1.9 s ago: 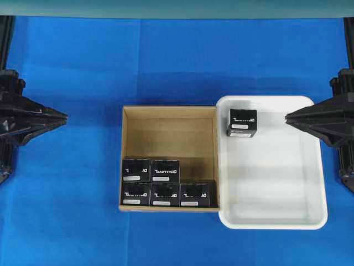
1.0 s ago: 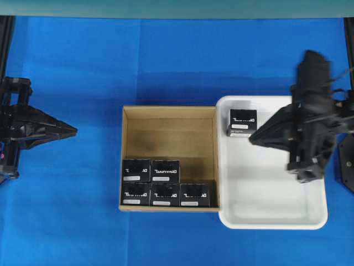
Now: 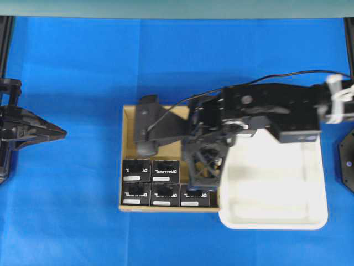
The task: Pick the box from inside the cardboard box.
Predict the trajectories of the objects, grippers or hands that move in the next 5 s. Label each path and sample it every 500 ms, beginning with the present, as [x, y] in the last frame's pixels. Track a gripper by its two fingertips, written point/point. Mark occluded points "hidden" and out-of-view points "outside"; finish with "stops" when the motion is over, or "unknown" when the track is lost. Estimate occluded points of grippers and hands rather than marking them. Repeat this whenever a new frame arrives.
small black box with white label: [165, 171] [165, 171] [165, 171] [165, 171] [165, 171] [165, 171] [168, 160] [169, 149] [170, 144] stops
robot's right gripper: [189, 156]/[189, 156] [170, 163]/[170, 162] [162, 180]/[162, 145] [157, 185]/[157, 150] [160, 184]/[161, 150] [162, 181]/[164, 147] [166, 166]/[169, 134] [168, 154]/[171, 122] [168, 149]/[171, 117] [163, 144]/[166, 109] [160, 128]/[160, 85]

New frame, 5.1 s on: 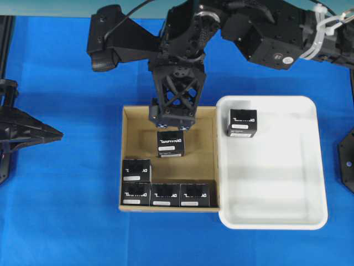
small black box with white label: [170, 144] [170, 144] [170, 144] [170, 144] [170, 144] [170, 144] [170, 144] [169, 142] [176, 118] [209, 93] [239, 95]
robot's right gripper: [160, 126]/[159, 82] [157, 126]/[156, 84] [168, 145]/[165, 109] [169, 156]/[166, 122] [169, 154]/[164, 120] [170, 157]/[166, 124] [171, 157]/[167, 126] [169, 157]/[167, 136] [170, 129]/[170, 105] [202, 106]/[201, 80] [262, 104]/[264, 79]

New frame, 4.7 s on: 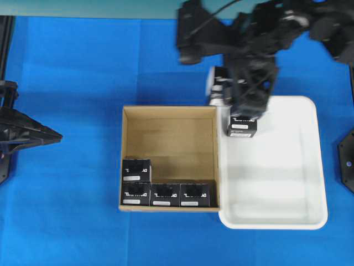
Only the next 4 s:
small black box with white label: [225, 86] [247, 100] [270, 113] [282, 122] [279, 123] [276, 125] stops
robot's right gripper: [226, 101]/[226, 75] [279, 106]/[281, 81] [288, 124]/[287, 102] [277, 132]/[277, 111] [271, 134]/[271, 114] [271, 134]/[271, 114] [270, 140]/[270, 108] [267, 126]/[268, 91] [287, 115]/[289, 76]

